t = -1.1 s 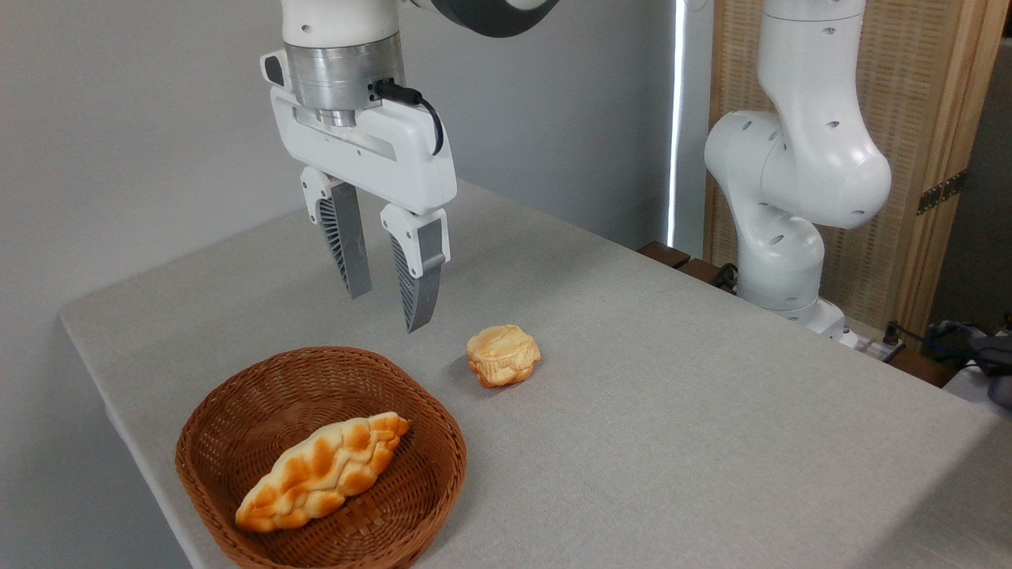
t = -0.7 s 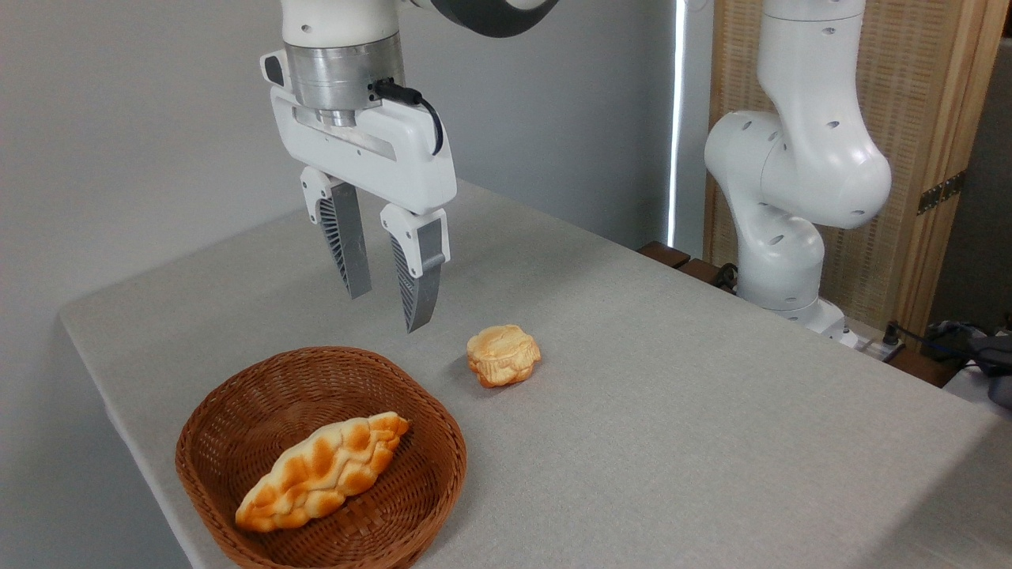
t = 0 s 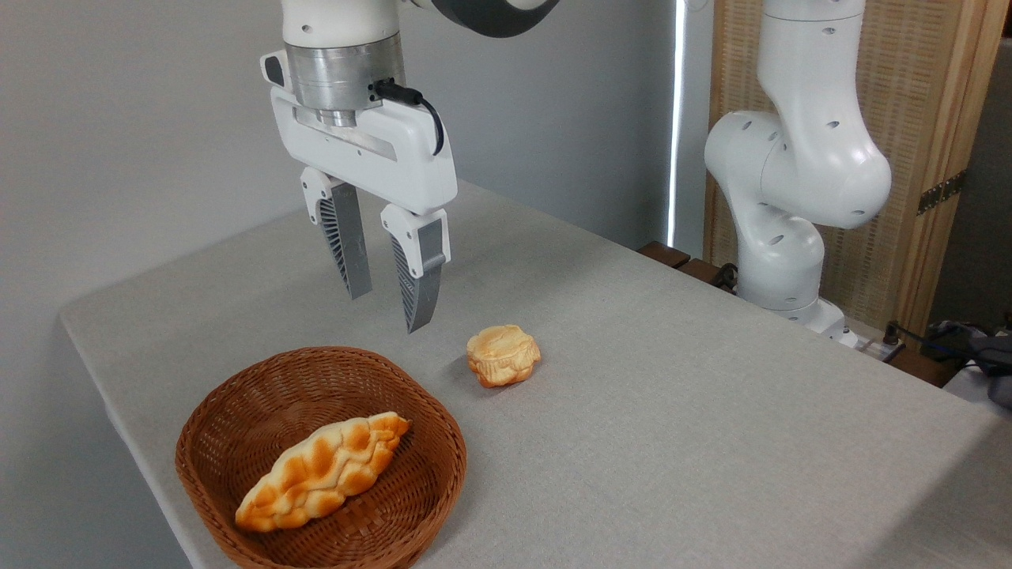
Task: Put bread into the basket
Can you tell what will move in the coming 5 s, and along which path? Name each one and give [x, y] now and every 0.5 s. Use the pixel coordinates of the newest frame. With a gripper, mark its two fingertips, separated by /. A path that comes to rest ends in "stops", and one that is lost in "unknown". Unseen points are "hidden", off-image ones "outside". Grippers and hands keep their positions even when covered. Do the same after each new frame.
small round bread roll: [503, 356] [503, 356] [503, 356] [503, 356] [503, 356] [503, 356] [454, 332] [405, 308] [337, 317] [300, 352] [300, 438]
white gripper with gray fingers: [361, 296]/[419, 329] [366, 302]/[423, 335] [399, 317]/[445, 350] [453, 323]/[485, 358] [487, 339]/[510, 371] [495, 341]/[508, 368] [448, 316]/[458, 340] [402, 290]/[408, 312] [330, 295]/[343, 319] [291, 329]/[308, 359] [289, 330]/[315, 371]

